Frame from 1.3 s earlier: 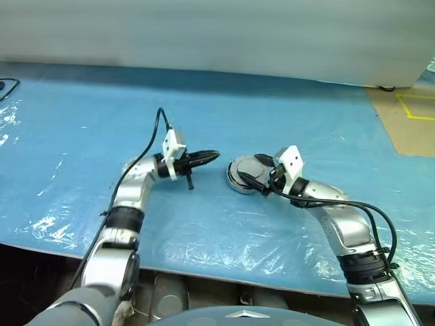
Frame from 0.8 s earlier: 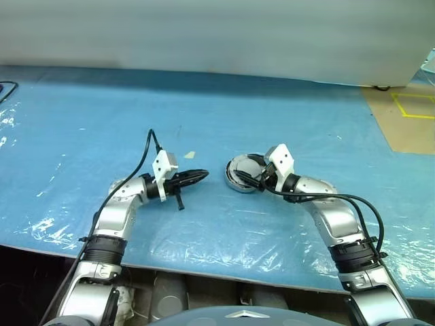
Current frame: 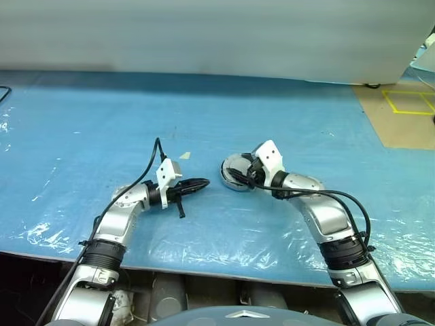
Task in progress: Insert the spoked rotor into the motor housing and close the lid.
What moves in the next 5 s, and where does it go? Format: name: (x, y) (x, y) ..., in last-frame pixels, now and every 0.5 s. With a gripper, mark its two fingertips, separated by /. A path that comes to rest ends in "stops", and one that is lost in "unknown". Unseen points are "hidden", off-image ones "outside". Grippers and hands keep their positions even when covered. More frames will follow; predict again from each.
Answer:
round gray lid: (240, 169) (237, 170) (237, 170) (237, 170) (238, 171) (240, 171) (240, 172) (241, 172) (239, 171) (232, 169) (229, 161)
round metal motor housing: (239, 173) (237, 173) (238, 173) (238, 173) (239, 174) (241, 175) (241, 175) (241, 175) (239, 174) (232, 172) (229, 164)
left gripper: (210, 182)/(209, 181) (211, 184)/(210, 183) (216, 173)/(215, 172) (223, 159)/(222, 158) (226, 166)/(225, 164) (228, 166)/(226, 164) (228, 166)/(227, 165) (228, 167)/(227, 166) (227, 164)/(225, 163) (222, 155)/(220, 156) (218, 146)/(216, 150)
right gripper: (226, 168)/(241, 155) (223, 168)/(240, 155) (222, 168)/(240, 156) (222, 170)/(240, 156) (222, 171)/(240, 156) (221, 174)/(242, 156) (228, 167)/(248, 152) (234, 166)/(246, 162) (236, 168)/(240, 175) (237, 166)/(240, 175) (241, 159)/(241, 169)

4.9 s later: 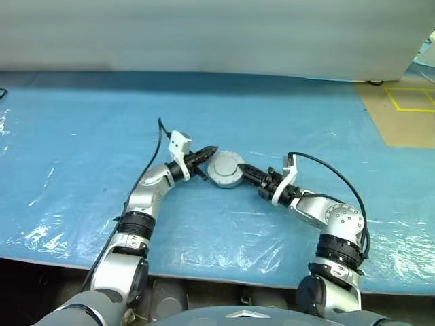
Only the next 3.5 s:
round gray lid: (226, 167) (241, 135) (232, 136) (220, 147) (209, 136) (175, 131) (145, 137) (137, 140)
round metal motor housing: (226, 170) (241, 139) (232, 139) (220, 148) (209, 138) (176, 134) (146, 142) (137, 144)
left gripper: (218, 147)/(216, 150) (217, 143)/(215, 147) (224, 135)/(220, 145) (233, 145)/(226, 153) (223, 132)/(217, 141) (186, 124)/(184, 135) (154, 128)/(153, 141) (143, 126)/(143, 142)
right gripper: (238, 164)/(239, 175) (252, 137)/(249, 147) (245, 137)/(243, 149) (232, 145)/(232, 156) (241, 131)/(239, 144) (247, 119)/(243, 132) (239, 121)/(237, 134) (235, 124)/(235, 137)

